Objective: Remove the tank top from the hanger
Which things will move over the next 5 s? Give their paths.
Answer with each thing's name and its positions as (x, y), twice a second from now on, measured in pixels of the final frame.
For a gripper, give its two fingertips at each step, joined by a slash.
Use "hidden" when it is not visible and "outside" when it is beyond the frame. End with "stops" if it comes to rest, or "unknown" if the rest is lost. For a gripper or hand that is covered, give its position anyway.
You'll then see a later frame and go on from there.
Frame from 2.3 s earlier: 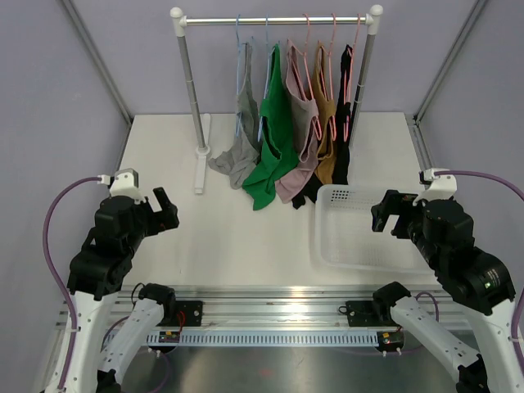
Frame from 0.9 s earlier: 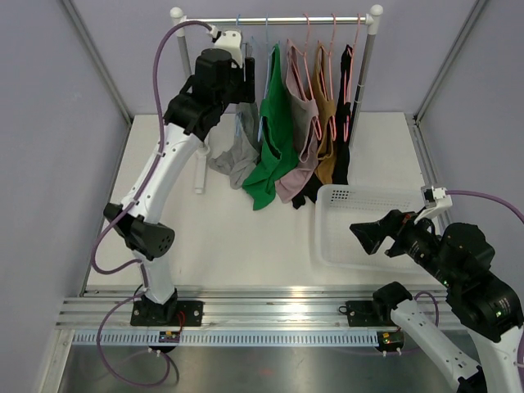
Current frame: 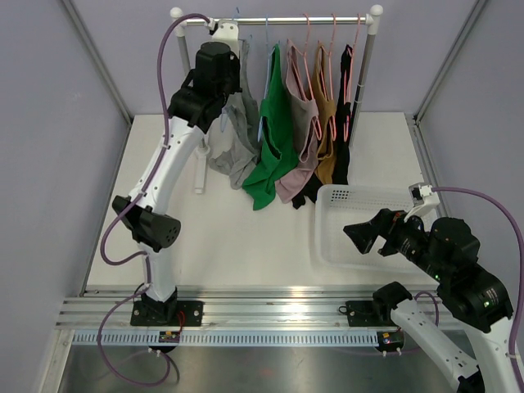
grey tank top: (240, 129) (228, 138) (203, 185) (212, 211) (216, 215) (218, 215) (227, 216) (231, 219) (225, 219) (225, 222) (233, 228)
light blue hanger: (236, 76) (208, 94) (172, 166) (191, 221) (201, 229) (204, 229) (212, 230) (223, 212) (208, 146) (203, 142) (176, 123)
robot's left gripper: (229, 72)/(229, 72) (201, 78)/(201, 78) (155, 172)/(155, 172) (195, 228)/(195, 228) (200, 228)/(200, 228) (200, 227)/(200, 227) (206, 235)/(206, 235) (204, 232)/(204, 232) (192, 173)/(192, 173) (192, 157)/(192, 157) (174, 148)/(174, 148)
robot's right gripper: (345, 227)/(369, 223) (341, 224)/(364, 220) (307, 205)/(322, 200) (240, 217)/(259, 206) (235, 202)/(255, 197) (250, 196)/(250, 196) (284, 183)/(284, 183) (298, 187)/(298, 187) (268, 230)/(268, 230) (263, 240)/(263, 240) (291, 251)/(291, 251)

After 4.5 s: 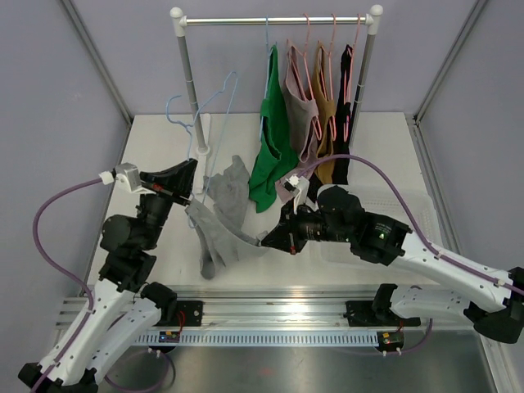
grey tank top: (225, 222) (233, 228) (250, 241) (252, 242) (253, 242) (253, 242) (253, 242) (253, 242) (258, 240) (295, 221) (334, 220)
light blue hanger: (203, 142) (175, 121) (180, 127) (203, 108) (216, 84) (215, 76) (220, 79) (222, 78) (227, 78) stops
robot's left gripper: (194, 158)/(194, 158) (174, 147)/(174, 147) (176, 138)/(176, 138) (202, 133)/(202, 133) (215, 77)/(216, 77) (214, 73)/(214, 73) (183, 85)/(217, 79) (139, 166)/(173, 158) (132, 217)/(163, 209) (120, 218)/(151, 207) (117, 219)/(148, 206)
robot's right gripper: (263, 241)/(263, 241) (293, 252)/(293, 252) (276, 247)/(276, 247) (259, 237)/(284, 226) (273, 238)/(297, 227) (272, 241)/(297, 230) (256, 251)/(279, 237) (241, 246)/(263, 232) (245, 239)/(245, 239) (266, 176)/(266, 176) (364, 180)/(364, 180)

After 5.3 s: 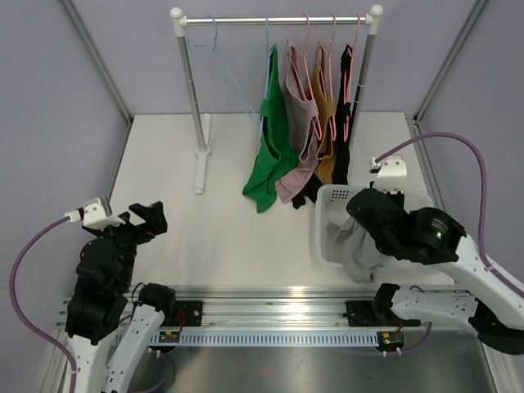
grey tank top: (363, 245) (366, 199) (363, 221) (364, 237) stops
green tank top: (273, 141) (273, 141) (273, 141) (273, 141) (273, 141) (273, 141) (271, 139) (268, 138) (259, 145) (244, 194) (231, 237)
light blue hanger: (268, 82) (268, 82) (268, 82) (268, 82) (268, 82) (268, 82) (264, 78) (258, 75) (244, 92) (228, 162) (213, 224)
robot's left gripper: (129, 212)/(159, 201) (135, 210)/(165, 201) (140, 204)/(171, 198) (177, 124)/(211, 125) (244, 90)/(279, 95) (249, 80)/(271, 83) (264, 85)/(264, 85) (253, 72)/(253, 72) (241, 99)/(242, 99) (207, 193)/(207, 193) (208, 232)/(209, 232)
robot's right gripper: (377, 200)/(377, 200) (390, 151)/(390, 151) (383, 197)/(383, 197) (362, 192)/(396, 199) (340, 206)/(367, 207) (335, 217)/(358, 214) (333, 220)/(355, 216) (332, 219)/(354, 216) (328, 219)/(349, 214) (294, 202)/(310, 196) (246, 200)/(265, 193)

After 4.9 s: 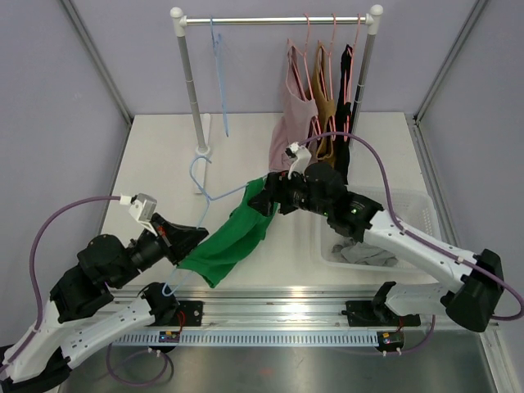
green tank top: (230, 237) (233, 239) (239, 235) (252, 238) (267, 244) (276, 248) stops
light blue hanger: (212, 223) (215, 227) (215, 232) (223, 190) (233, 135) (244, 104) (241, 94) (236, 69) (236, 66) (234, 71) (230, 76)
robot's left gripper: (207, 230)/(208, 230) (212, 235)/(212, 235) (209, 241)/(209, 241) (202, 237)/(202, 237) (245, 163)/(245, 163) (257, 131)/(257, 131) (240, 105)/(240, 105) (238, 80)/(238, 80) (238, 76)/(238, 76) (232, 85)/(232, 85) (232, 88)/(233, 88)
robot's right gripper: (249, 202)/(268, 196) (250, 191)/(253, 190) (274, 183)/(274, 183) (285, 189)/(285, 189) (295, 224)/(295, 224) (286, 225)/(306, 218) (287, 223)/(306, 216) (284, 227)/(301, 219) (281, 234)/(296, 226) (280, 238)/(294, 229) (282, 240)/(295, 231)

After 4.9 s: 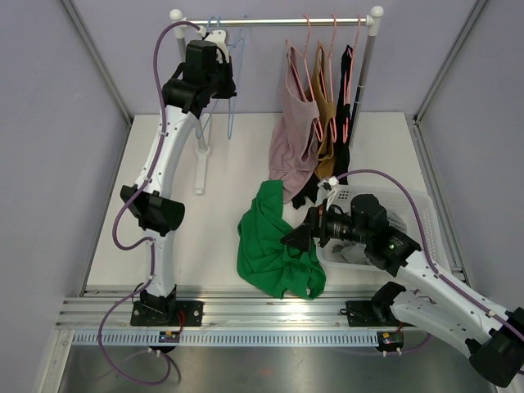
green tank top: (277, 248) (277, 248) (277, 248) (274, 247) (271, 245) (269, 243) (338, 212) (359, 227) (356, 239) stops
robot's left gripper: (232, 87)/(233, 87) (225, 98)/(232, 98) (200, 89)/(232, 88) (154, 136)/(189, 132) (157, 208)/(189, 207) (142, 208)/(175, 204) (140, 208)/(173, 203) (138, 207)/(171, 201) (139, 207)/(171, 200) (153, 199)/(184, 195) (229, 141)/(262, 143)
robot's right gripper: (282, 239)/(295, 231) (282, 240)/(295, 231) (282, 236)/(297, 227) (266, 243)/(290, 233) (270, 241)/(275, 239) (265, 210)/(265, 210) (350, 169)/(350, 169) (371, 196)/(371, 196) (340, 226)/(340, 226) (329, 220)/(349, 225) (351, 195)/(382, 202)

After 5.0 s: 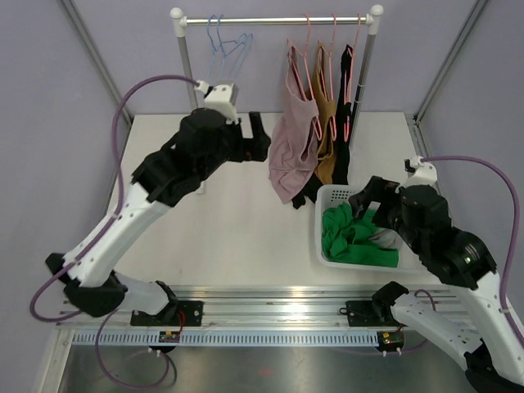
dusty pink tank top: (297, 134) (297, 134) (296, 134) (293, 134) (276, 130) (249, 141) (230, 198) (226, 242) (228, 240) (235, 233) (234, 239)
pink hanger: (306, 81) (306, 81) (304, 81) (297, 81) (273, 75) (238, 87) (215, 154) (209, 215) (209, 215) (211, 226) (236, 174)
robot's left gripper: (235, 136)/(268, 138) (285, 95)/(319, 95) (285, 81)/(309, 81) (290, 80)/(292, 80) (275, 62)/(275, 62) (235, 82)/(236, 82) (199, 176)/(199, 177) (209, 218)/(209, 218) (208, 220)/(208, 220) (206, 230)/(206, 230) (219, 196)/(219, 196)
robot's right gripper: (351, 198)/(382, 204) (346, 223)/(372, 223) (340, 236)/(361, 235) (339, 239)/(358, 236) (339, 238)/(358, 236) (341, 229)/(360, 225) (293, 198)/(310, 190) (248, 192)/(264, 183) (264, 178)/(264, 178) (289, 171)/(289, 171) (279, 198)/(279, 198)

